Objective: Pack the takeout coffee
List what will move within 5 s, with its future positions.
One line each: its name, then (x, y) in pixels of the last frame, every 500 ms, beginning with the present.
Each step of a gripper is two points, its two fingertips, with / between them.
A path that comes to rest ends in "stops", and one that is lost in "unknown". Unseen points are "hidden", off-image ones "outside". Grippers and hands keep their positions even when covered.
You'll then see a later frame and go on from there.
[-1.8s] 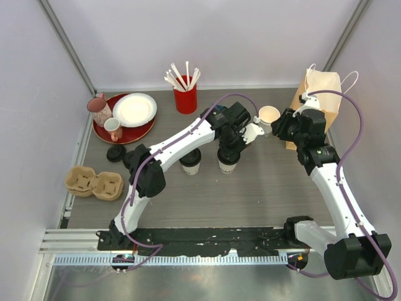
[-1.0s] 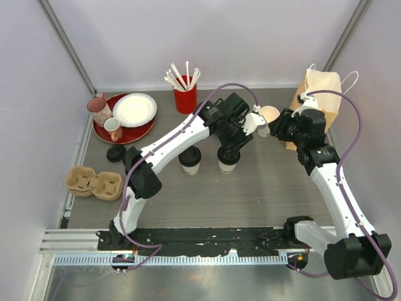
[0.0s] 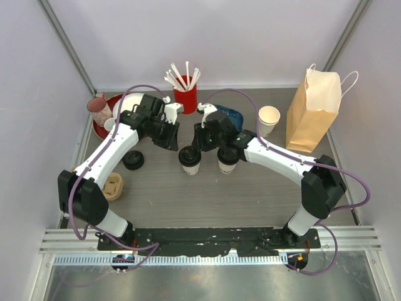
robot's left gripper: (174, 148)/(178, 149) (178, 148)/(181, 149) (181, 153)/(184, 153) (181, 152)/(184, 153) (183, 153)/(185, 154) (180, 151)/(184, 153) (186, 144)/(189, 146) (187, 150)/(189, 151) (187, 150)/(187, 151) (186, 144)/(190, 147) (212, 143)/(215, 145)
robot's right gripper: (193, 144)/(198, 143) (192, 145)/(197, 143) (195, 152)/(198, 152) (194, 147)/(200, 145) (197, 153)/(199, 152) (194, 145)/(200, 142) (196, 156)/(202, 154) (197, 157)/(200, 156) (198, 154)/(200, 153) (194, 147)/(200, 145) (238, 132)/(247, 132)

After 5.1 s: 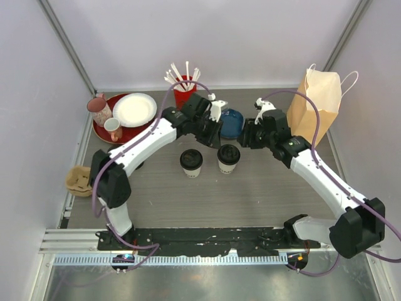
robot's left gripper: (217, 145)/(220, 147) (217, 149)/(220, 150) (220, 150)/(224, 152) (220, 153)/(222, 154) (221, 153)/(223, 154) (221, 148)/(225, 150) (212, 149)/(215, 150) (205, 145)/(209, 146) (202, 142)/(206, 143) (209, 152)/(212, 152) (210, 155)/(213, 155)
robot's right gripper: (238, 140)/(246, 139) (235, 146)/(242, 146) (234, 148)/(241, 148) (234, 151)/(239, 151) (235, 151)/(240, 151) (235, 152)/(239, 152) (232, 153)/(238, 153) (215, 145)/(224, 140) (220, 154)/(225, 152) (217, 150)/(223, 147) (229, 153)/(239, 151)

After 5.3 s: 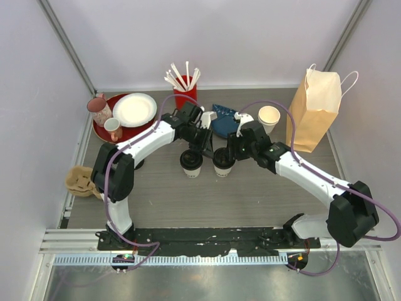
robot's left gripper: (211, 157)/(214, 157) (214, 157)/(215, 157) (212, 155)/(215, 155) (211, 148)/(215, 149) (217, 152)/(221, 153) (218, 155)/(221, 155) (218, 156)/(220, 156) (217, 156)/(219, 156) (217, 152)/(222, 153) (214, 143)/(219, 145) (196, 138)/(201, 139)
robot's right gripper: (225, 153)/(234, 151) (227, 154)/(234, 153) (228, 154)/(235, 154) (232, 147)/(239, 146) (232, 155)/(237, 154) (232, 155)/(235, 155) (231, 155)/(233, 155) (231, 154)/(232, 154) (231, 155)/(235, 155) (221, 146)/(235, 140) (224, 150)/(230, 147)

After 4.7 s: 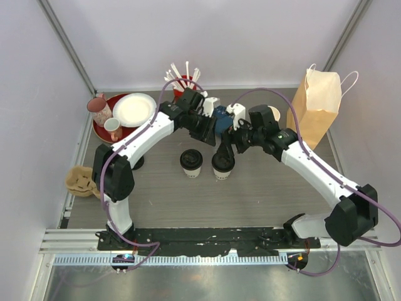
white coffee cup with black lid: (191, 163) (191, 163) (191, 163) (191, 163) (191, 163) (191, 163) (191, 163) hidden hidden (190, 160) (189, 154)
white coffee cup with black lid: (223, 165) (223, 165) (224, 165) (222, 163) (223, 164) (223, 165) (223, 165) (223, 165) (223, 163) (223, 160) (221, 154)
robot's left gripper: (210, 142)/(215, 144) (203, 144)/(207, 145) (215, 156)/(219, 157) (214, 155)/(217, 156) (214, 155)/(218, 156) (216, 151)/(222, 154) (200, 141)/(207, 148) (188, 184)/(188, 184) (192, 186)/(192, 186) (193, 180)/(193, 180) (192, 173)/(192, 173)
robot's right gripper: (218, 152)/(229, 142) (229, 151)/(236, 149) (229, 163)/(235, 163) (231, 158)/(232, 158) (232, 155)/(233, 155) (232, 159)/(235, 158) (228, 154)/(237, 152) (230, 154)/(239, 152) (235, 154)/(244, 151) stops

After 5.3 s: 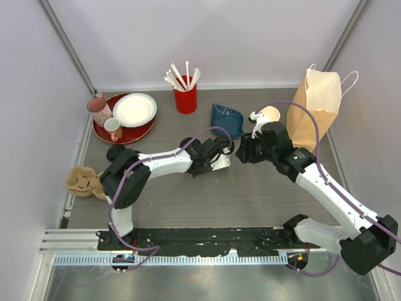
white coffee cup with black lid: (190, 151) (190, 146) (189, 142) (189, 141) (189, 141) (189, 141) (189, 141) (189, 141) hidden hidden (189, 141)
white coffee cup with black lid: (223, 151) (223, 145) (222, 140) (222, 139) (222, 139) (222, 139) (222, 139) (222, 139) hidden hidden (222, 139)
brown paper bag: (315, 111) (315, 111) (315, 111) (315, 111) (315, 111) (316, 110) (319, 88) (289, 80) (198, 167) (198, 170) (198, 173)
robot's left gripper: (194, 168)/(194, 168) (191, 162)/(191, 162) (192, 157)/(192, 157) (195, 162)/(195, 163) (196, 147)/(202, 161) (161, 134)/(173, 145) (157, 136)/(170, 146) (135, 127)/(151, 132) (112, 116)/(129, 116) (105, 129)/(123, 130) (101, 132)/(120, 134)
robot's right gripper: (236, 154)/(245, 152) (236, 154)/(245, 152) (237, 155)/(246, 152) (238, 156)/(247, 153) (271, 101)/(294, 102) (295, 104)/(306, 104) (315, 90)/(316, 90) (285, 98)/(285, 98) (211, 182)/(211, 182) (212, 185)/(212, 185) (211, 193)/(210, 180)

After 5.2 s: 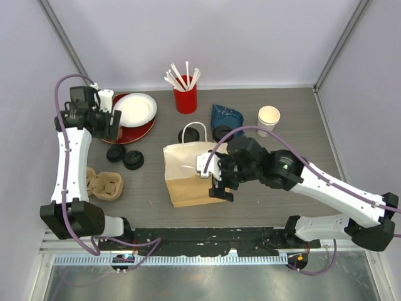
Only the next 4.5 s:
cardboard cup carrier: (94, 183) (94, 183) (94, 183) (93, 183) (89, 177) (93, 142) (121, 123) (130, 120) (135, 119) (136, 117)
robot's left gripper: (96, 133)/(115, 137) (77, 165)/(89, 167) (87, 176)/(99, 178) (94, 179)/(95, 180) (90, 172)/(91, 172) (90, 139)/(91, 139) (125, 113)/(126, 113) (129, 113)/(130, 113) (131, 113)/(133, 113) (109, 107)/(135, 107)
robot's right gripper: (211, 195)/(210, 170) (211, 177)/(216, 147) (208, 175)/(214, 148) (209, 175)/(216, 149) (210, 176)/(217, 150) (206, 164)/(216, 139) (167, 109)/(182, 99) (151, 113)/(163, 106) (158, 105)/(158, 105) (161, 101)/(161, 101)

